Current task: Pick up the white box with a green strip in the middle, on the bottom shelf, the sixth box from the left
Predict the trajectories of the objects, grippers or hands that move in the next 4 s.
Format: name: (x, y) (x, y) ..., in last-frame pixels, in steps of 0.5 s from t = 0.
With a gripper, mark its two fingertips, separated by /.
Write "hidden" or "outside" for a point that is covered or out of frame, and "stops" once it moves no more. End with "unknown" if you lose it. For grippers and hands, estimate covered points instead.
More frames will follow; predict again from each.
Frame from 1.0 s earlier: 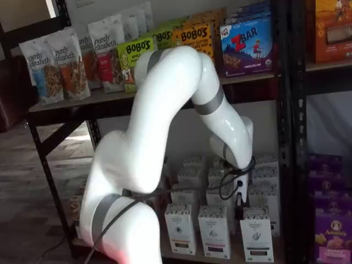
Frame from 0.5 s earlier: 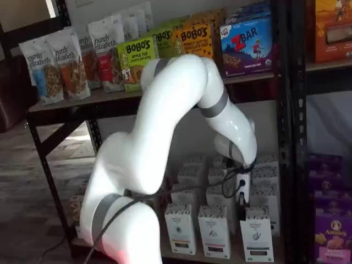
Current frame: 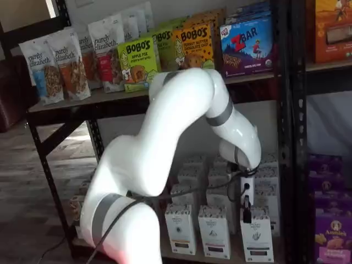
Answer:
white box with green strip: (257, 235) (257, 235) (257, 235) (257, 235) (257, 235) (254, 237) (247, 239) (234, 244) (219, 249)
gripper: (247, 219)/(248, 202) (251, 220)/(251, 204) (252, 226)/(253, 210) (252, 227)/(253, 213) (253, 227)/(253, 214) (251, 227)/(252, 217) (244, 230)/(244, 219) (230, 236)/(231, 223) (215, 239)/(217, 225)

